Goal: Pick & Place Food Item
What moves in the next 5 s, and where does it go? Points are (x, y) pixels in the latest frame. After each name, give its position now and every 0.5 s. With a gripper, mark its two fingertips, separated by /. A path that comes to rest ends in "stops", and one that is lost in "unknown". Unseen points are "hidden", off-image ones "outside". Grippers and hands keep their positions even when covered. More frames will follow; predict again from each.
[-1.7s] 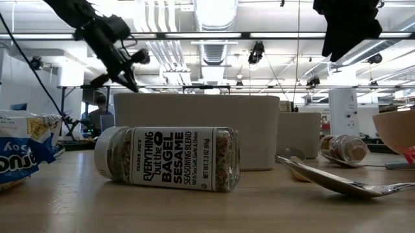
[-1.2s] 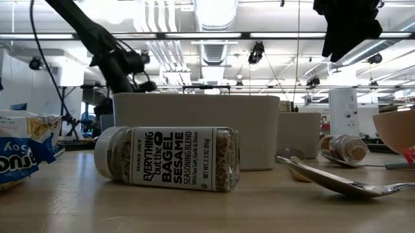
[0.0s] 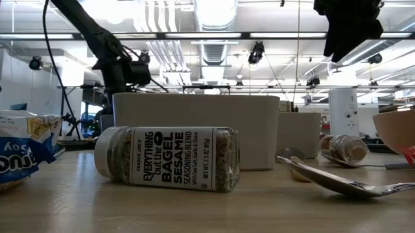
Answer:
red and white snack packet: hidden hidden hidden hidden hidden hidden (138, 82) (138, 66) (140, 65) (139, 72) (135, 83)
robot's left gripper: (124, 139)/(131, 138) (129, 144)/(136, 143) (131, 149)/(136, 148) (134, 148)/(134, 148) (138, 129)/(138, 129) (140, 101)/(140, 101) (140, 59)/(140, 59) (133, 41)/(133, 41) (142, 40)/(142, 40) (139, 48)/(139, 48) (134, 60)/(134, 60)
robot's right gripper: (326, 57)/(334, 62) (326, 57)/(334, 62) (327, 57)/(334, 62) (328, 57)/(335, 62) (328, 57)/(335, 62) (328, 57)/(335, 62) (328, 57)/(335, 62) (324, 55)/(331, 61) (321, 53)/(329, 60) (317, 52)/(325, 59) (315, 61)/(322, 67)

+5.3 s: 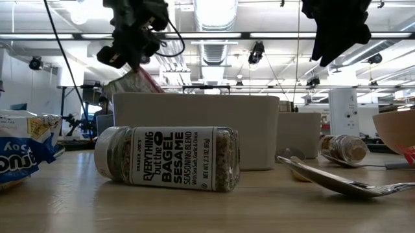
red and white snack packet: (132, 91) (124, 104) hidden hidden hidden hidden hidden hidden hidden hidden hidden
robot's left gripper: (134, 69)/(134, 69) (129, 81)/(129, 81) (130, 90)/(130, 90) (129, 96)/(129, 96) (125, 102)/(125, 102) (126, 106)/(126, 106) (126, 108)/(127, 108) (127, 109)/(133, 107) (128, 108)/(133, 106) (130, 96)/(139, 92) (110, 80)/(123, 74)
robot's right gripper: (314, 60)/(321, 66) (311, 58)/(319, 64) (310, 58)/(318, 64) (281, 33)/(286, 45) (281, 33)/(286, 44) (280, 32)/(286, 44) (280, 32)/(286, 44) (280, 32)/(286, 44) (280, 32)/(286, 44) (280, 32)/(285, 44) (272, 37)/(278, 47)

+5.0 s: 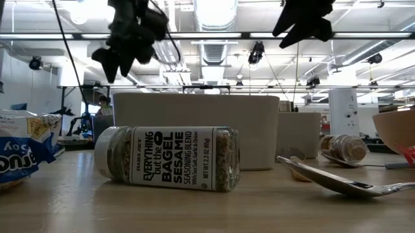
metal spoon: (27, 153) (27, 153) (27, 153) (27, 153) (27, 153) (27, 153) (31, 153) (40, 151) (40, 146) (38, 133) (28, 109)
robot's left gripper: (110, 80)/(123, 74) (80, 73)/(98, 66) (17, 89)/(43, 81) (74, 99)/(59, 92) (6, 123)/(19, 125) (10, 146)/(30, 149) (15, 166)/(34, 167) (30, 168)/(30, 168) (43, 159)/(43, 159) (41, 142)/(41, 142) (33, 111)/(34, 111)
robot's right gripper: (272, 37)/(278, 47) (255, 27)/(263, 40) (255, 25)/(263, 39) (262, 15)/(263, 32) stops

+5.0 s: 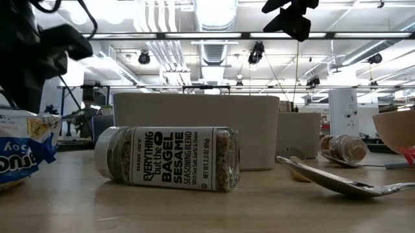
metal spoon: (28, 109) (53, 58) (99, 43) (129, 37) (149, 34) (157, 35) (172, 41) (191, 44) (203, 56) (192, 63) (184, 62)
robot's left gripper: (33, 111)/(34, 111) (73, 62)/(73, 62) (110, 47)/(110, 47) (137, 39)/(137, 39) (156, 38)/(156, 38) (156, 39)/(156, 38) (172, 47)/(172, 47) (190, 45)/(190, 45) (208, 57)/(208, 57) (195, 63)/(195, 63) (189, 61)/(189, 61)

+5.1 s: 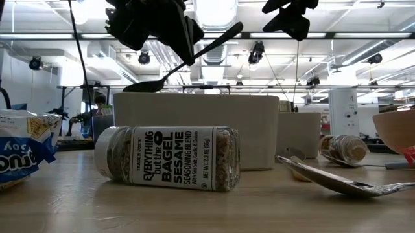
metal spoon: (182, 61) (185, 66) (205, 76) (190, 94) hidden hidden hidden hidden hidden hidden hidden
white plastic bin: (196, 132) (196, 132) (196, 132) (180, 132) (160, 131) (141, 131) (134, 131) stops
robot's left gripper: (188, 61)/(188, 61) (192, 66)/(192, 66) (214, 78)/(214, 78) (186, 95)/(186, 95) (173, 121)/(173, 121) (157, 135)/(157, 135) (151, 136)/(151, 136) (153, 136)/(153, 136) (147, 135)/(158, 138) (157, 130)/(182, 132) (163, 97)/(192, 86)

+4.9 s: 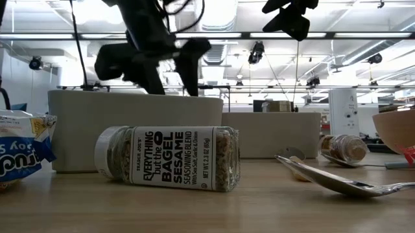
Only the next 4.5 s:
robot's left gripper: (168, 106)/(195, 96) (145, 62)/(170, 43) (68, 61)/(79, 46) (6, 46)/outside outside outside outside outside outside outside

